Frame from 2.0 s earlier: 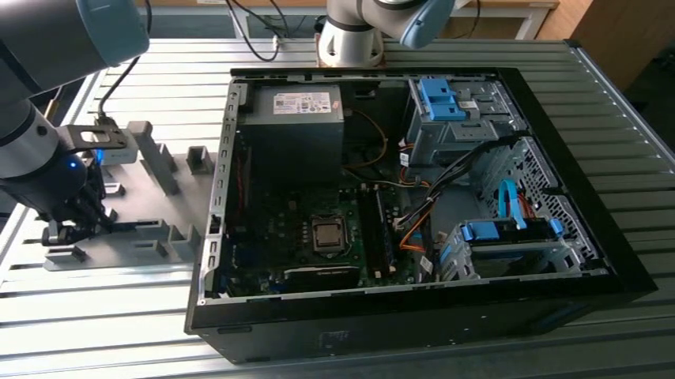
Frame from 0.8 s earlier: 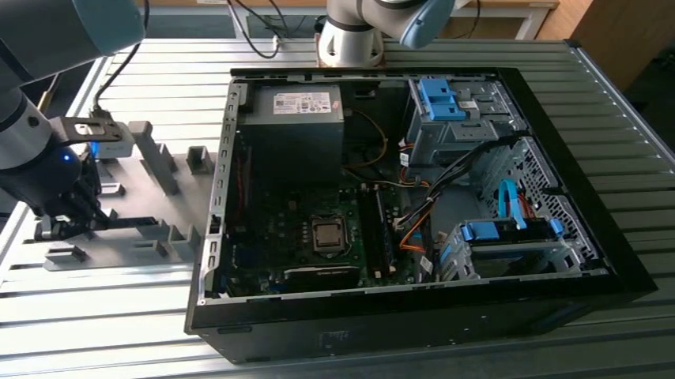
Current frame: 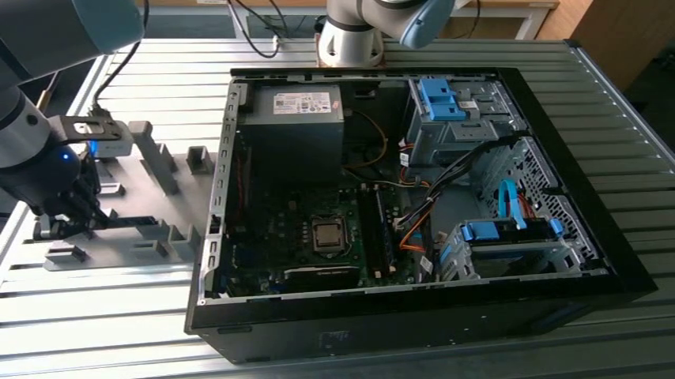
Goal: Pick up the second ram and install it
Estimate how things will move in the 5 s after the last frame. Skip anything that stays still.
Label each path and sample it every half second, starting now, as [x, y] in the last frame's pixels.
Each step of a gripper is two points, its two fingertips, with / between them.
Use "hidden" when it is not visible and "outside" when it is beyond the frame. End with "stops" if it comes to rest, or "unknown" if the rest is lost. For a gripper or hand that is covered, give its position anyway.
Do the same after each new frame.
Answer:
RAM stick: [105, 223] [104, 222] [103, 221] [102, 220] [101, 219] [99, 217] [98, 216] [97, 214] [95, 213] stops
gripper: [101, 233]/[100, 236] [100, 233]/[99, 235] [99, 232]/[98, 234] [97, 230]/[97, 233] [96, 229]/[95, 232] [95, 228]/[94, 230] [93, 226]/[92, 229] [91, 225]/[91, 227] [90, 223]/[89, 226] stops

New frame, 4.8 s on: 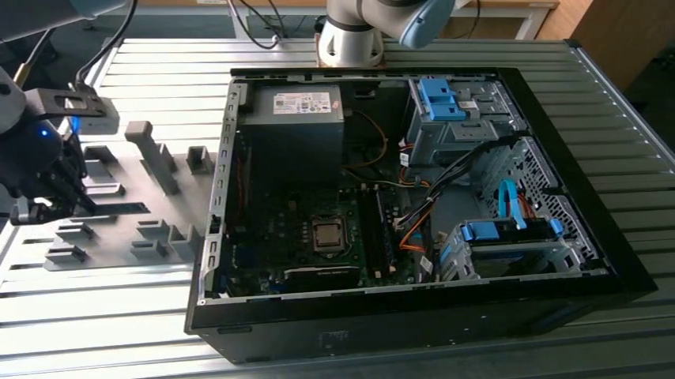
RAM stick: [93, 210] [91, 208] [90, 207] [88, 206] [86, 204] [83, 200] [79, 196] [74, 191] [66, 184] [58, 174] [49, 165]
gripper: [87, 221]/[87, 224] [86, 220]/[85, 223] [85, 219]/[84, 221] [83, 217]/[82, 220] [82, 216]/[81, 218] [79, 214]/[78, 216] [76, 210]/[75, 213] [69, 204]/[68, 207] [61, 197]/[61, 200] [52, 188]/[51, 191] [43, 180]/[41, 182]

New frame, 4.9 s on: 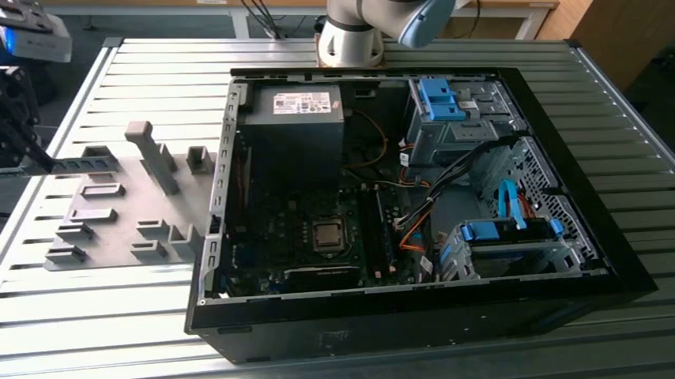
RAM stick: [51, 166] [43, 158] [33, 149] [23, 140] [15, 130] [9, 123] [8, 121] [8, 118] [7, 115] [10, 114] [18, 113]
gripper: [44, 181]/[43, 184] [36, 173]/[35, 176] [27, 166]/[26, 169] [18, 157]/[17, 160] [9, 148]/[7, 151] outside outside outside outside [2, 133]/[1, 136] [11, 132]/[10, 135]

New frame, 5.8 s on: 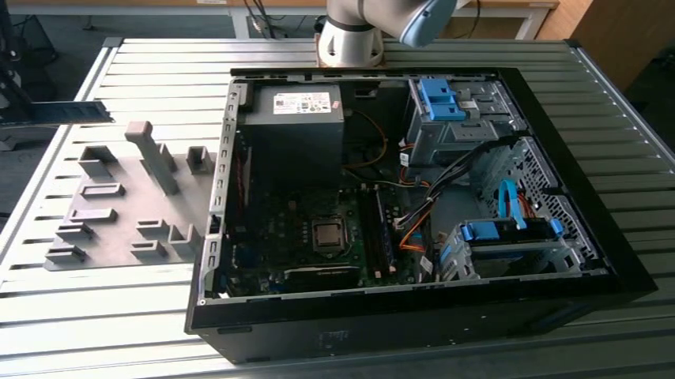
RAM stick: [32, 113] [43, 113] [54, 113] [69, 112] [84, 112] [98, 112] [112, 111] [127, 111] [142, 110] [156, 110] [170, 109]
gripper: [25, 132]/[24, 135] [35, 131]/[34, 135] [46, 131]/[45, 134] [62, 130]/[61, 133] [78, 130]/[77, 133] [92, 129]/[91, 132] [106, 129]/[105, 132] [120, 128]/[119, 131] [134, 128]/[133, 131] [148, 127]/[147, 130] [162, 127]/[161, 130]

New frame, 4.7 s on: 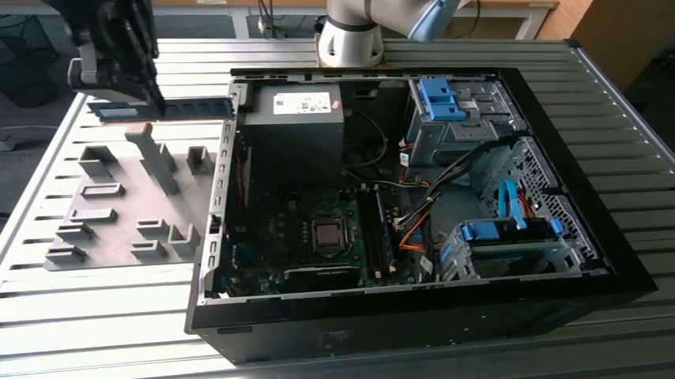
RAM stick: [162, 109] [176, 109] [192, 109] [207, 108] [222, 108] [236, 107] [251, 107] [266, 107] [280, 106] [296, 106] [313, 106]
gripper: [153, 127]/[153, 130] [168, 126]/[167, 129] [182, 126]/[182, 129] [197, 125]/[196, 128] [211, 125]/[211, 128] [226, 124]/[226, 127] [241, 123]/[241, 126] [256, 123]/[256, 126] [270, 122]/[270, 125] [291, 121]/[291, 124] [307, 121]/[307, 124]

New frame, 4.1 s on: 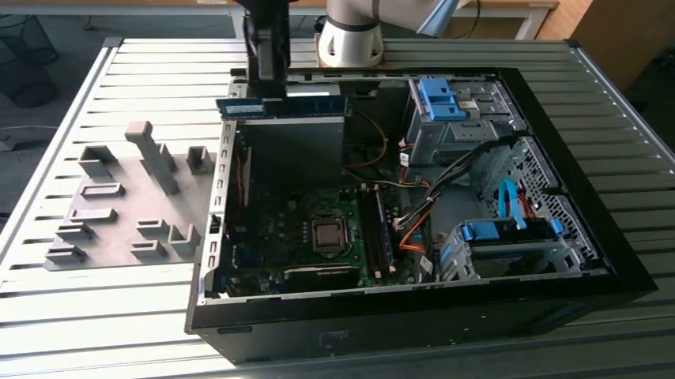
RAM stick: [283, 106] [300, 106] [317, 106] [334, 105] [348, 105] stops
gripper: [273, 122]/[273, 125] [296, 121]/[296, 124] [310, 121]/[310, 124] [323, 120]/[323, 123] [337, 120]/[337, 122] stops

